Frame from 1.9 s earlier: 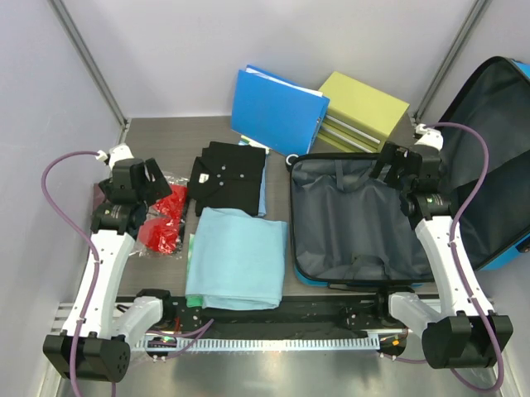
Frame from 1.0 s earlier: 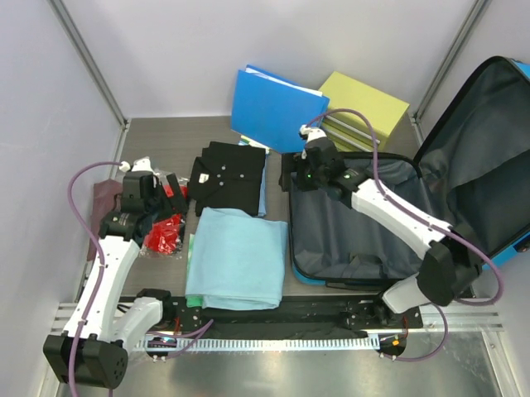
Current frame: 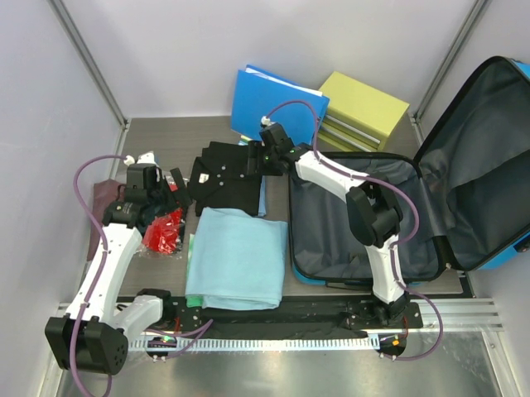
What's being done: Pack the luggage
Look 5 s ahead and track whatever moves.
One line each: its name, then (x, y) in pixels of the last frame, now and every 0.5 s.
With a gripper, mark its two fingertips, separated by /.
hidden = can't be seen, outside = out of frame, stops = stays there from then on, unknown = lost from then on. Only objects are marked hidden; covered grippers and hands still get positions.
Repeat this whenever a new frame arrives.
black button shirt: (229, 178) (229, 178) (228, 178) (225, 178) (229, 177) (242, 177) (275, 181) (300, 184) (320, 189) (328, 202) (330, 205)
robot's right gripper: (246, 173)/(263, 173) (249, 179)/(265, 180) (250, 180)/(259, 181) (250, 180)/(250, 180) (245, 165)/(245, 165) (267, 168)/(268, 168) (298, 164)/(298, 164) (335, 183)/(336, 184) (351, 188)/(351, 188) (358, 202)/(358, 202) (353, 203)/(372, 203)

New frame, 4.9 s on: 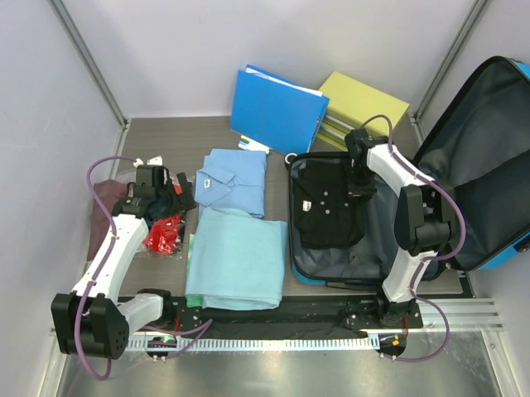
blue collared shirt: (232, 182) (232, 182) (232, 182) (232, 182) (232, 182) (230, 182) (227, 181) (230, 181) (242, 182) (268, 182) (293, 188)
robot's right gripper: (356, 204)/(361, 204) (352, 177)/(374, 179) (263, 200)/(283, 198) (243, 187)/(262, 185) (251, 181)/(268, 181) (251, 186)/(262, 187) (253, 187)/(254, 187) (250, 181)/(250, 181) (257, 170)/(257, 170) (288, 174)/(288, 174) (322, 187)/(323, 187)

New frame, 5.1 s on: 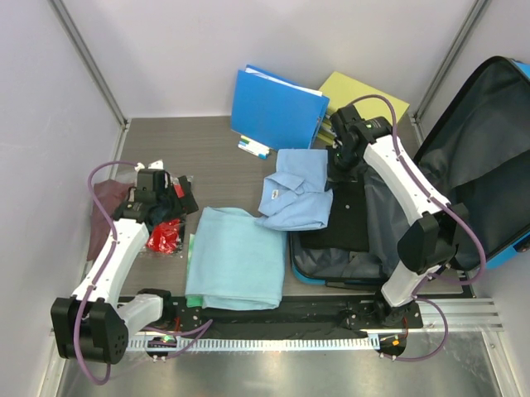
blue collared shirt: (296, 191) (307, 193) (323, 200) (327, 202) stops
folded light turquoise cloth: (237, 260) (237, 260) (237, 260) (237, 260) (237, 260) (237, 260) (237, 260) (233, 252) (228, 241) (234, 222) (238, 206)
green and white tie-dye cloth: (229, 269) (229, 269) (229, 269) (229, 269) (229, 269) (229, 269) (229, 269) (227, 261) (225, 251) (231, 232) (235, 215)
robot's left gripper: (169, 216)/(196, 206) (169, 216)/(196, 206) (169, 216)/(196, 206) (169, 216)/(197, 207) (170, 216)/(197, 206) (169, 223)/(196, 213) (170, 232)/(197, 220) (173, 232)/(200, 221) (178, 238)/(202, 225) (198, 233)/(213, 223) (206, 198)/(222, 188)
robot's right gripper: (329, 190)/(330, 190) (341, 195)/(342, 195) (356, 198)/(356, 198) (357, 201)/(360, 201) (350, 171)/(373, 172) (258, 215)/(278, 209) (242, 281)/(258, 269) (240, 279)/(259, 272) (235, 249)/(253, 244) (239, 239)/(257, 235) (239, 213)/(258, 210)

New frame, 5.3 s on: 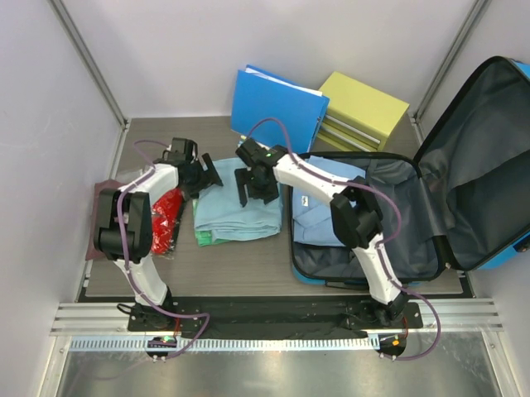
folded light turquoise cloth: (238, 199) (238, 200) (238, 200) (230, 203) (228, 204) (228, 204) (226, 205) (226, 204) (241, 201) (291, 196) (305, 193)
green and white tie-dye cloth: (235, 208) (235, 208) (234, 208) (227, 212) stops
robot's left gripper: (201, 196)/(221, 184) (196, 188)/(218, 177) (193, 199)/(216, 187) (188, 201)/(211, 188) (187, 212)/(211, 199) (188, 212)/(211, 199) (188, 211)/(211, 199) (183, 200)/(207, 187) (180, 202)/(204, 188) (179, 205)/(203, 191) (179, 209)/(204, 195)
robot's right gripper: (245, 204)/(265, 202) (259, 187)/(280, 186) (255, 197)/(274, 196) (244, 204)/(263, 200) (252, 210)/(273, 207) (252, 210)/(272, 210) (258, 208)/(262, 208) (252, 201)/(256, 201) (255, 186)/(260, 186) (313, 182)/(318, 182) (335, 178)/(340, 179)

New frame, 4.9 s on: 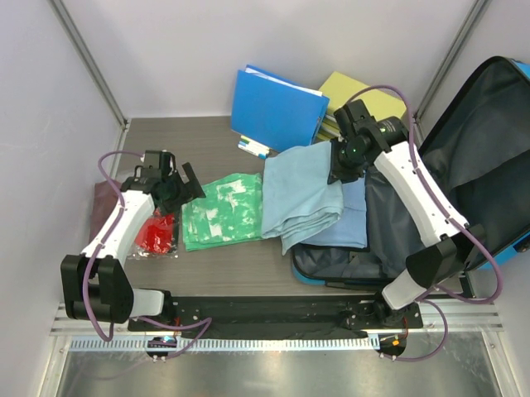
folded light turquoise cloth: (302, 194) (316, 189) (319, 196) (320, 198) (326, 200) (330, 204) (331, 205) (334, 206) stops
robot's right gripper: (332, 182)/(337, 182) (349, 177)/(354, 177) (355, 189)/(360, 190) (359, 193)/(364, 194) (365, 197)/(369, 198) (368, 205)/(372, 206) (369, 208)/(373, 209) (369, 209)/(378, 211) (365, 182)/(392, 188) (312, 165)/(336, 167) (304, 181)/(325, 180)

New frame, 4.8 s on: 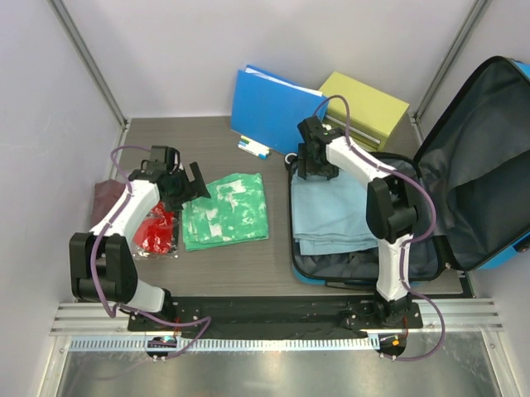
green and white tie-dye cloth: (225, 213) (225, 213) (225, 213) (225, 213) (225, 213) (225, 213) (248, 212) (286, 192) (312, 191) (330, 199) (335, 202)
robot's left gripper: (184, 207)/(209, 196) (183, 209)/(208, 198) (182, 217)/(206, 206) (182, 226)/(207, 215) (182, 226)/(206, 215) (180, 223)/(205, 211) (182, 223)/(205, 211) stops
robot's right gripper: (305, 178)/(327, 178) (301, 173)/(324, 172) (253, 179)/(276, 177) (250, 207)/(271, 206) (253, 213)/(263, 212) (256, 210)/(258, 210) (272, 203)/(274, 203) (316, 179)/(319, 179) (350, 189)/(352, 190) (371, 202)/(373, 202) (374, 202)/(376, 202)

